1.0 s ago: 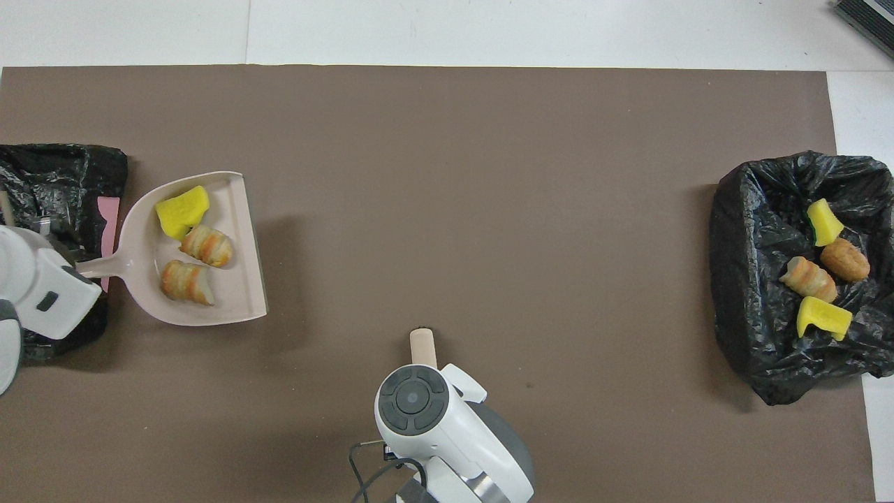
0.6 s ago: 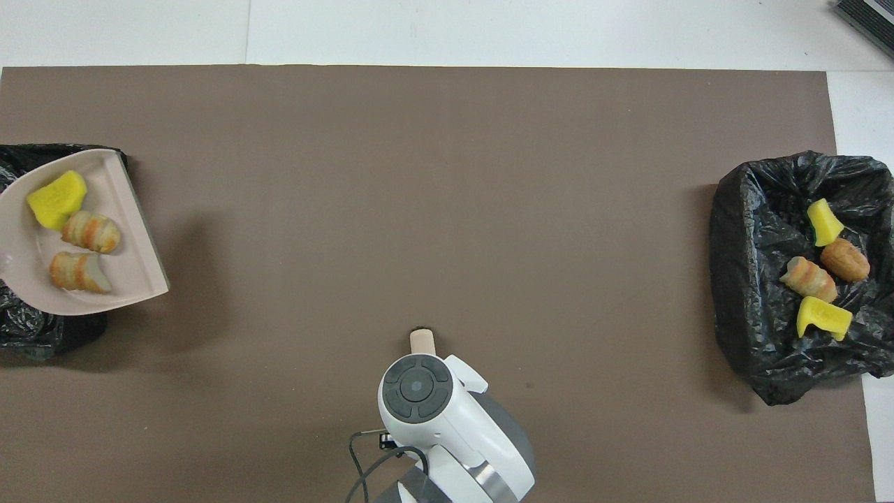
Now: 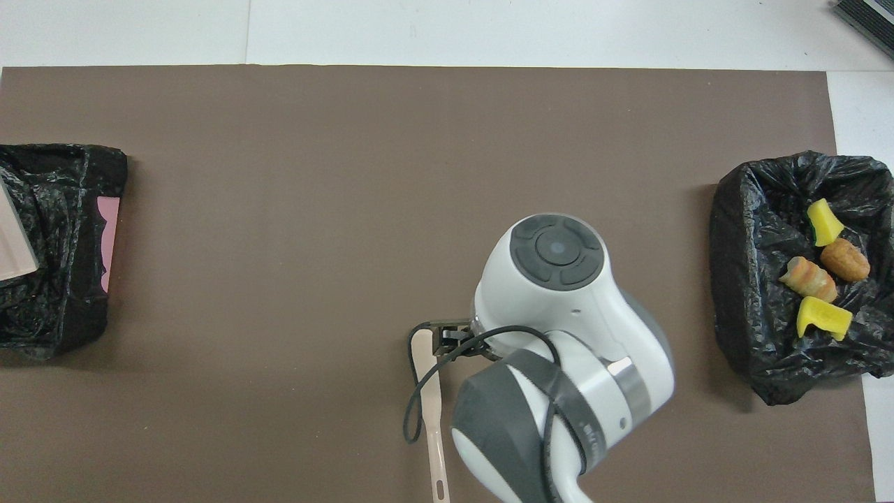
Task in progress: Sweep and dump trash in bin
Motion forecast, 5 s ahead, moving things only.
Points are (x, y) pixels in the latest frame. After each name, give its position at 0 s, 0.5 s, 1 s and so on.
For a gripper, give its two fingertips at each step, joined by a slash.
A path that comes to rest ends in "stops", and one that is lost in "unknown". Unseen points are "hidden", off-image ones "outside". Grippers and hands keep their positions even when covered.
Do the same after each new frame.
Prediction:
beige dustpan: (0, 231) hidden hidden hidden (0, 242) (78, 223) (190, 207) (291, 198) (362, 189) (396, 185) (417, 188)
robot's left gripper: outside outside outside outside outside outside (118, 272)/(102, 258) (274, 280)/(255, 275) (374, 255)/(356, 256) (410, 249)/(393, 250) (424, 246)/(407, 246)
robot's right gripper: (515, 354)/(454, 355) (625, 272)/(560, 284) (749, 233)/(678, 244) (839, 223)/(765, 221) (880, 227)/(801, 223) (876, 231)/(798, 222) (866, 231)/(788, 223) stops

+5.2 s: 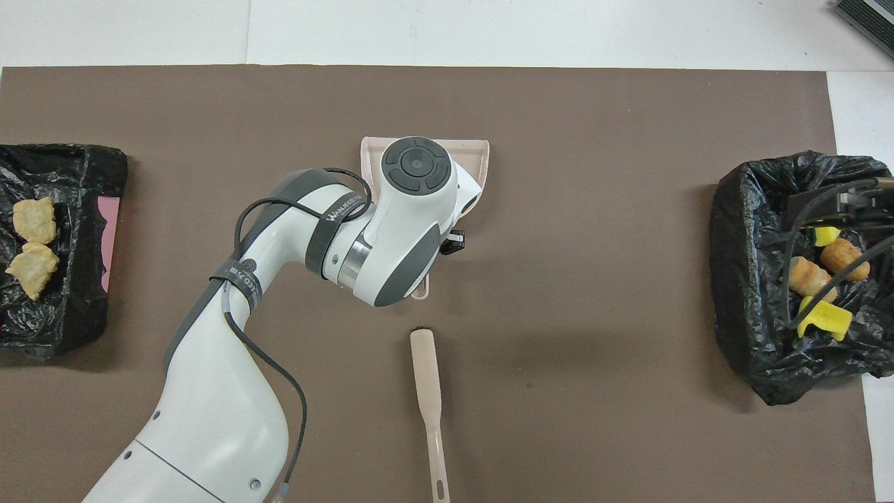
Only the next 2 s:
robot's left gripper: (429, 252)/(412, 251) (441, 248)/(392, 246) (359, 243)/(299, 238) (226, 244)/(155, 234) (75, 243)/outside

